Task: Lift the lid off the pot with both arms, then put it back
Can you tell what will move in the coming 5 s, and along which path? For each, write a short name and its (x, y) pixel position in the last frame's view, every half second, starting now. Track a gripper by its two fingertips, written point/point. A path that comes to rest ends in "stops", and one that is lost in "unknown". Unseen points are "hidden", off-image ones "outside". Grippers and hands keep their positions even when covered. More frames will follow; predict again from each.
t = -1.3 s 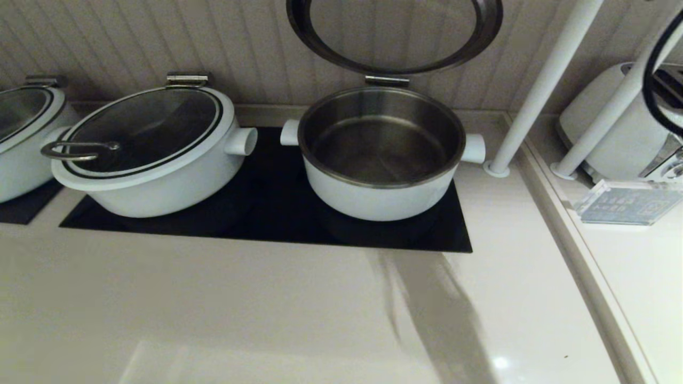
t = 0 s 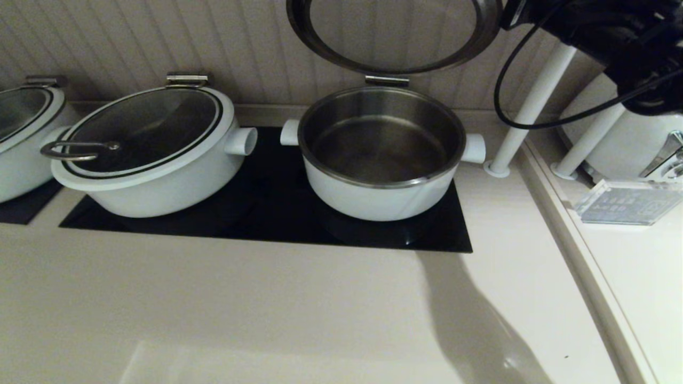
glass pot lid with white rim: (394, 10) (388, 31) (385, 49) (384, 62) (382, 71) (382, 82) (381, 94) (380, 106) (381, 121) (381, 133) (380, 136)
robot's right gripper: outside outside (454, 17)/(456, 16) (446, 32)/(447, 31) (444, 43)/(446, 42) (444, 57)/(446, 56) (437, 69)/(439, 68) (431, 93)/(432, 92) (422, 122)/(423, 121) (408, 154)/(409, 153) (407, 172)/(409, 171)

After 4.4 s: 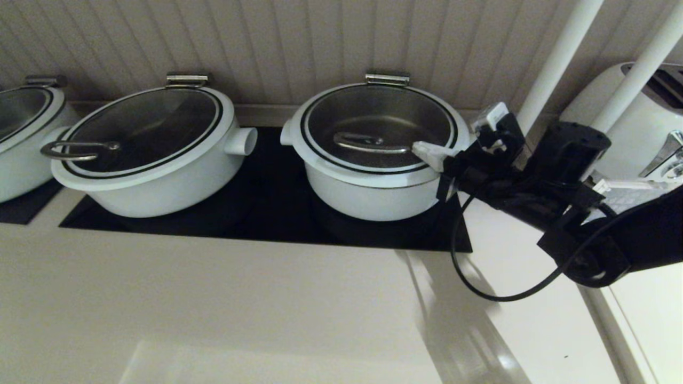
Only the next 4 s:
robot's right gripper: (409, 147)/(410, 146) (407, 171)/(409, 170) (408, 174)/(410, 173) (436, 160)/(437, 159) (551, 206)/(553, 205) (642, 301)/(645, 300) outside outside outside

